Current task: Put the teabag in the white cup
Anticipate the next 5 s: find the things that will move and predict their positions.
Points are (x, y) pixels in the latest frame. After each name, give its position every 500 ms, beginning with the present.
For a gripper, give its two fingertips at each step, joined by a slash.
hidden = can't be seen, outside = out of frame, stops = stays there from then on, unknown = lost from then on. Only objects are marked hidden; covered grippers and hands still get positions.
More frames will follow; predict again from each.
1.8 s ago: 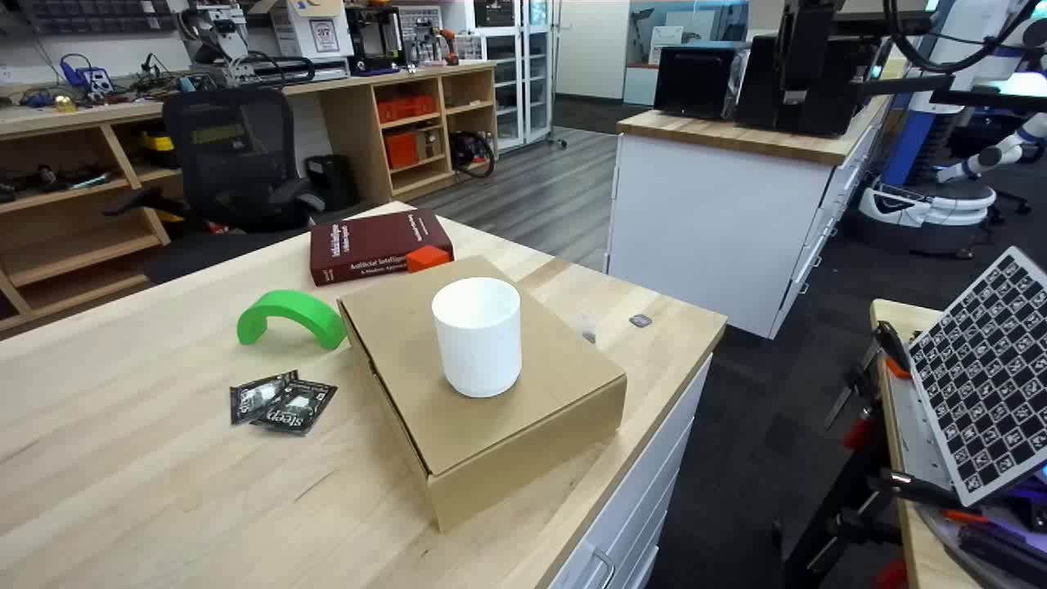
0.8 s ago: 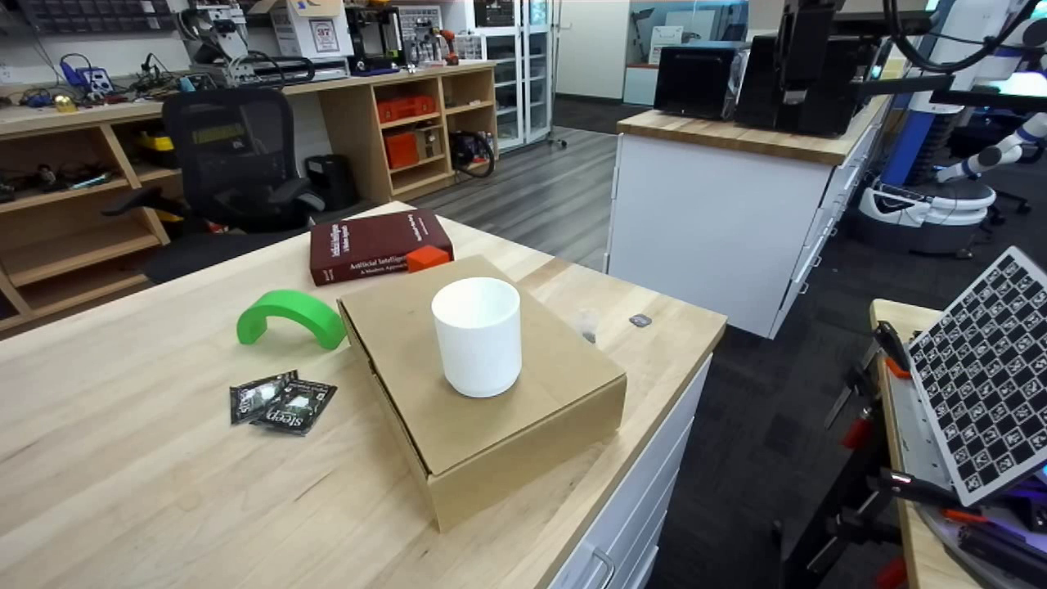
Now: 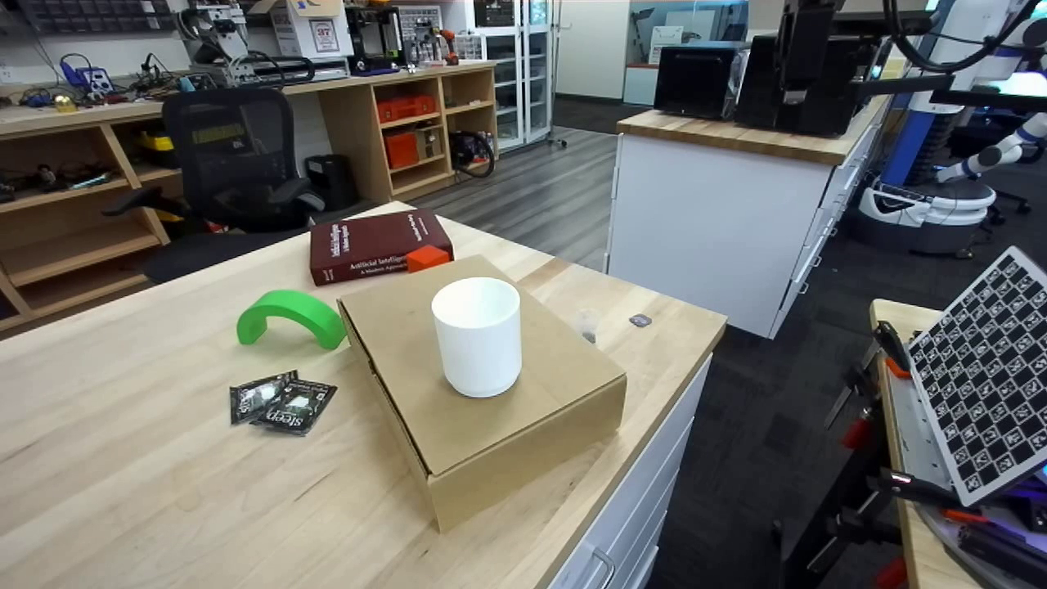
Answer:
gripper: (779, 107)/(785, 128) (779, 107)/(785, 128) (779, 107)/(785, 128) (765, 128)/(772, 150) (740, 157)/(753, 180) (719, 172)/(739, 195) (692, 200)/(720, 225) (658, 234)/(689, 259) (628, 241)/(663, 267) (625, 256)/(669, 280) (617, 263)/(666, 288)

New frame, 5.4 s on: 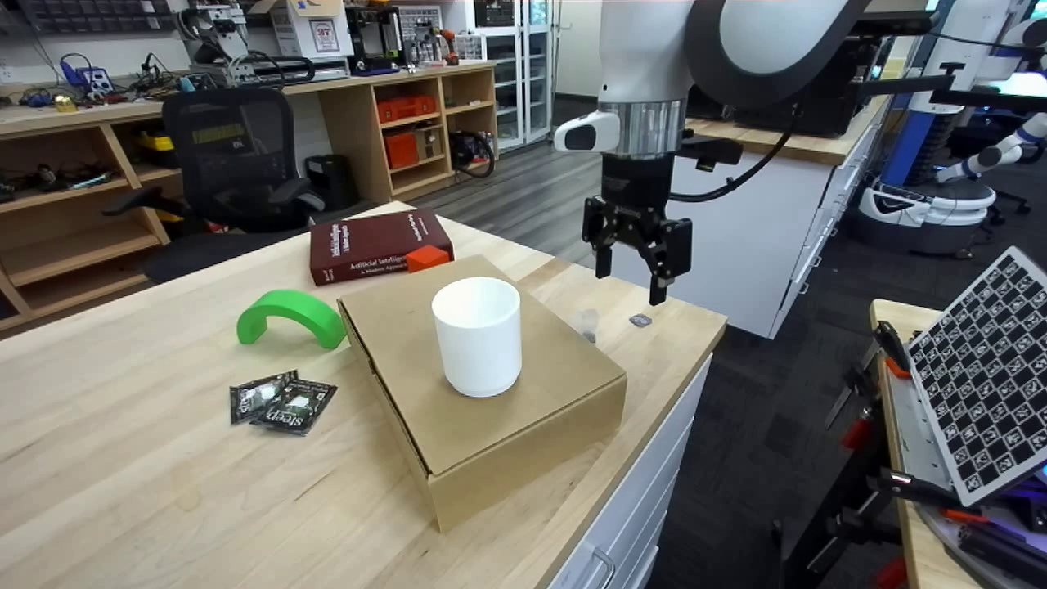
white teabag with dark tag: (586, 327) (586, 327) (586, 327) (586, 327) (586, 327) (586, 327) (586, 327) (585, 325) (576, 312) (556, 280) (536, 245)
gripper: (605, 279)/(655, 304) (573, 306)/(621, 332) (541, 297)/(586, 324) (548, 281)/(590, 308) (566, 301)/(611, 322) (569, 305)/(614, 325) (579, 314)/(604, 325) (591, 318)/(593, 319) (586, 306)/(587, 306) (564, 272)/(565, 273) (541, 227)/(542, 227)

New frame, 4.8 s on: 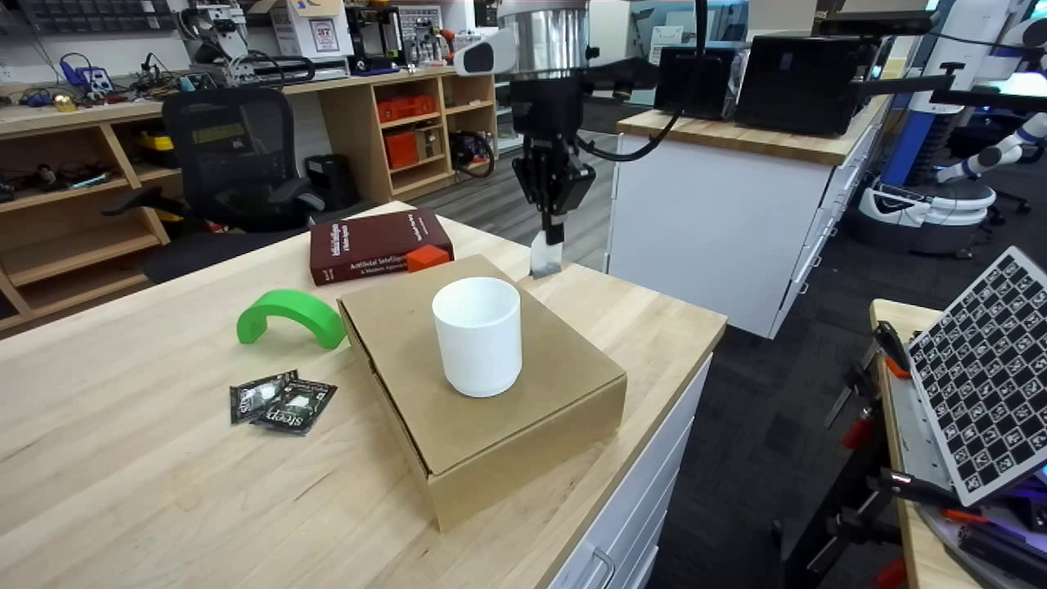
white teabag with dark tag: (545, 255) (522, 231) (514, 232) (508, 235) (502, 238) (496, 240) (504, 234) (524, 303) (515, 334) (487, 291) (447, 255)
gripper: (553, 244)/(554, 244) (529, 218)/(530, 218) (522, 216)/(523, 216) (517, 221)/(518, 222) (509, 225)/(510, 226) (507, 226)/(508, 226) (515, 217)/(516, 217) (534, 280)/(536, 280) (527, 311)/(528, 312) (493, 260)/(494, 261) (462, 242)/(462, 242)

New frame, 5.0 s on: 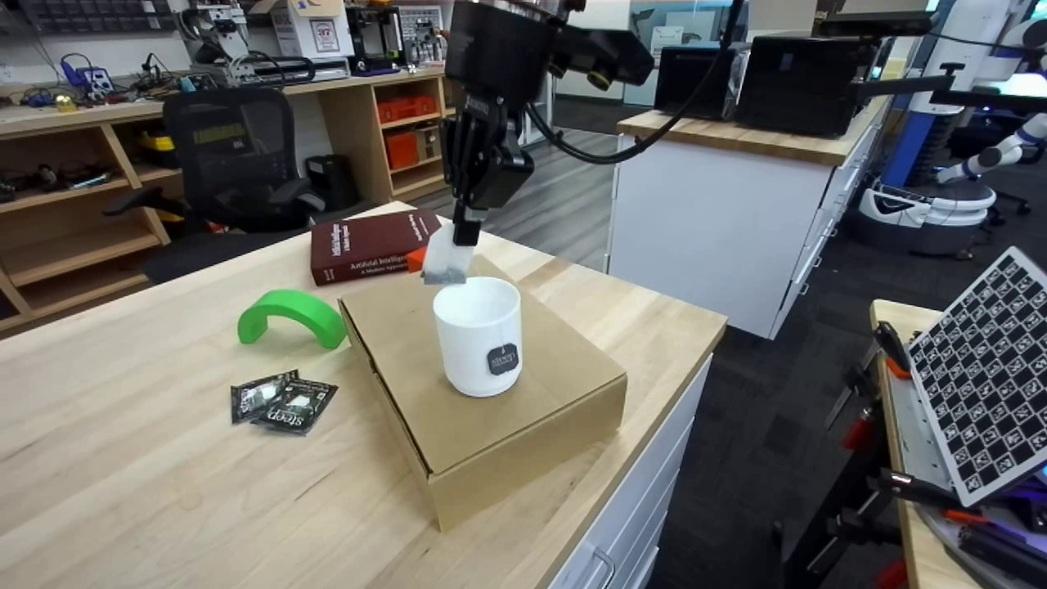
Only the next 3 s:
white teabag with dark tag: (447, 255) (444, 255) (463, 257) (476, 292) (482, 348) stops
gripper: (462, 242)/(462, 242) (460, 240)/(460, 241) (483, 252)/(484, 252) (482, 232)/(495, 242) (473, 215)/(507, 237) stops

